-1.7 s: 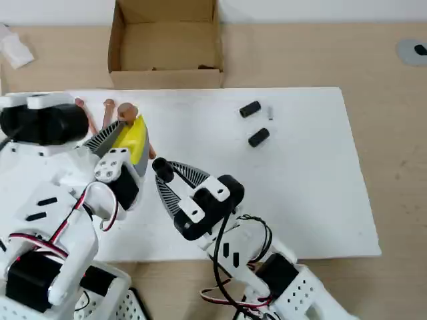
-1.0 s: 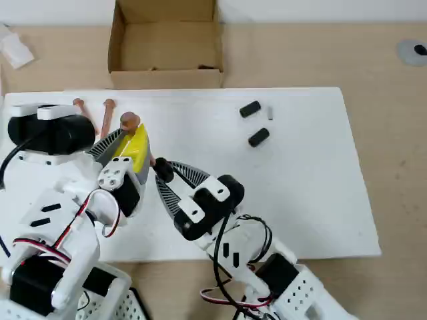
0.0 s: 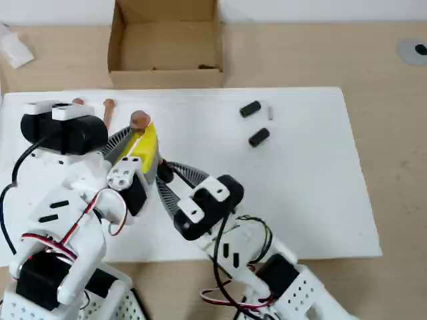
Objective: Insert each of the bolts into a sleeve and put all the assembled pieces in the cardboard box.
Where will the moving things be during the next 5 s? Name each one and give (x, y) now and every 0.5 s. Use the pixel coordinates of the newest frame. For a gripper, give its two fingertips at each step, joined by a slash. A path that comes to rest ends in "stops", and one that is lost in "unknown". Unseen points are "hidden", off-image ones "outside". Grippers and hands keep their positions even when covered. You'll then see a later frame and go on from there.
copper-colored bolt: (149, 140) (151, 141) (152, 143) (155, 146) (158, 153) (161, 159) (181, 146) (197, 135) hidden hidden hidden
black sleeve: (163, 170) (164, 170) (164, 171) (163, 171) hidden hidden hidden (197, 137) hidden hidden hidden
left gripper: (134, 127)/(151, 123) (135, 128)/(153, 124) (137, 129)/(154, 126) (140, 133)/(159, 131) (144, 140)/(167, 140) (147, 148)/(175, 150) (121, 133)/(138, 133) (98, 122)/(106, 121) (87, 127)/(95, 126) (75, 132)/(83, 131) (76, 134)/(84, 133)
right gripper: (156, 176)/(169, 163) (157, 176)/(170, 163) (157, 177)/(170, 163) (157, 178)/(170, 163) (160, 176)/(173, 162) (162, 175)/(175, 161) (177, 155)/(191, 145) (188, 132)/(203, 126) (187, 96)/(200, 92) (185, 61)/(197, 57) (182, 65)/(198, 60)

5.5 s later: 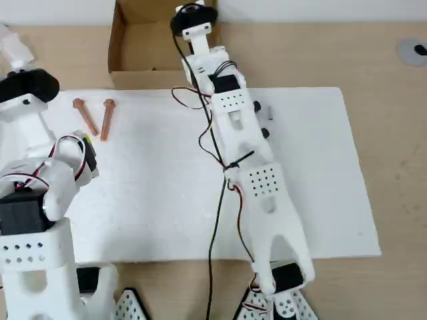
left gripper: (78, 136)/(86, 135) (69, 131)/(81, 127) (60, 125)/(75, 119) (56, 117)/(73, 108) (59, 111)/(76, 100) (60, 117)/(79, 103) (69, 122)/(87, 111) (73, 121)/(91, 111) (77, 121)/(95, 111) (80, 120)/(97, 111) (78, 118)/(91, 111)
right gripper: (180, 69)/(199, 63) (188, 69)/(208, 64) (196, 70)/(217, 64) (202, 71)/(224, 66) (204, 74)/(225, 68) stops

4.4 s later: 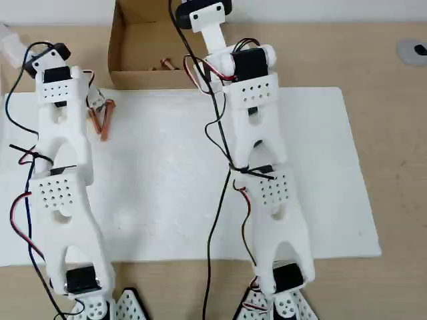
copper-colored bolt: (92, 115) (89, 117) (85, 118) (68, 104) (71, 124) (87, 149) (90, 152) (91, 153) stops
left gripper: (80, 120)/(98, 111) (79, 119)/(92, 111) (77, 117)/(87, 112) (60, 99)/(70, 95) (63, 117)/(74, 113) (81, 147)/(94, 145) (84, 151)/(97, 149) (85, 152)/(98, 150) stops
right gripper: (204, 75)/(225, 70) (204, 75)/(225, 70) (204, 75)/(225, 70) (216, 92)/(237, 87) (224, 118)/(245, 114) (242, 126)/(266, 128) (246, 129)/(270, 132) (248, 130)/(271, 135) (250, 131)/(272, 137) (252, 131)/(272, 139) (249, 132)/(267, 139)

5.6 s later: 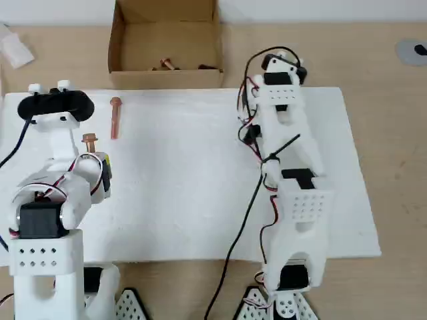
black sleeve: (252, 135) (248, 136) (229, 144) (222, 148) (221, 147) (221, 147) (220, 148) (220, 149) (220, 149) (207, 141) hidden
left gripper: (87, 155)/(99, 153) (87, 155)/(99, 153) (87, 155)/(99, 153) (87, 155)/(99, 153) (87, 155)/(99, 153) (87, 155)/(99, 153) (87, 155)/(99, 153) (87, 155)/(99, 153) (87, 155)/(99, 153) (87, 155)/(99, 153) (83, 147)/(95, 145)
right gripper: (246, 131)/(259, 137) (242, 133)/(255, 138) (222, 143)/(236, 142) (211, 149)/(231, 144) (207, 147)/(232, 140) (206, 145)/(231, 139) (207, 148)/(230, 141) (207, 150)/(230, 143) (207, 151)/(227, 145) (199, 143)/(214, 137) (204, 151)/(218, 143)

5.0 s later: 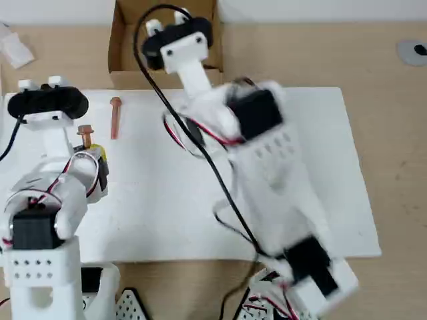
copper-colored bolt: (88, 148) (80, 147) (79, 141) (122, 130) (138, 127) (145, 130) (151, 133) (166, 141) (165, 140) (163, 138) (163, 144)
black sleeve: hidden (231, 175) (217, 163) (177, 173) (168, 177) (169, 176) (169, 176) (170, 176) (170, 177) (168, 180) (170, 181)
left gripper: (83, 147)/(95, 145) (75, 144)/(87, 141) (74, 138)/(86, 135) (116, 126)/(128, 124) (132, 123)/(144, 122) (138, 125)/(151, 124) (145, 128)/(157, 127) (160, 135)/(172, 135) (160, 135)/(172, 135) (157, 134)/(169, 134) (157, 139)/(169, 141)
right gripper: (204, 151)/(218, 143) (224, 180)/(239, 171) (210, 168)/(225, 159) (170, 178)/(185, 166) (161, 181)/(175, 167) (161, 181)/(175, 167) (162, 181)/(175, 167) (163, 182)/(177, 167) (163, 183)/(176, 168) (162, 186)/(174, 170) (164, 187)/(176, 172)

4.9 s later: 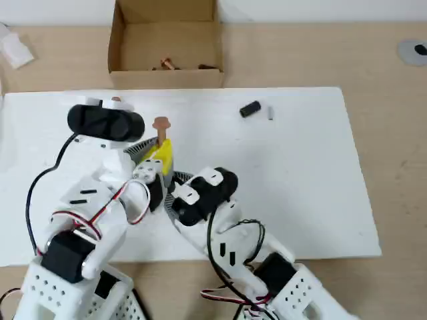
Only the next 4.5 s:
copper-colored bolt: (163, 143) (162, 152) (162, 156) (161, 145) (161, 144) (166, 149) (164, 149) (159, 148) (157, 150) (162, 150)
black sleeve: (169, 181) (173, 178) (177, 174) (177, 172) (175, 175) stops
left gripper: (157, 138)/(169, 139) (155, 144)/(168, 146) (153, 147)/(167, 149) (152, 137)/(166, 138) (153, 136)/(167, 136) (157, 140)/(172, 141) (153, 143)/(169, 143) (148, 144)/(165, 143) (146, 147)/(163, 146) (150, 145)/(166, 145)
right gripper: (163, 187)/(175, 172) (167, 185)/(180, 170) (170, 182)/(184, 168) (169, 179)/(185, 165) (167, 183)/(182, 167) stops

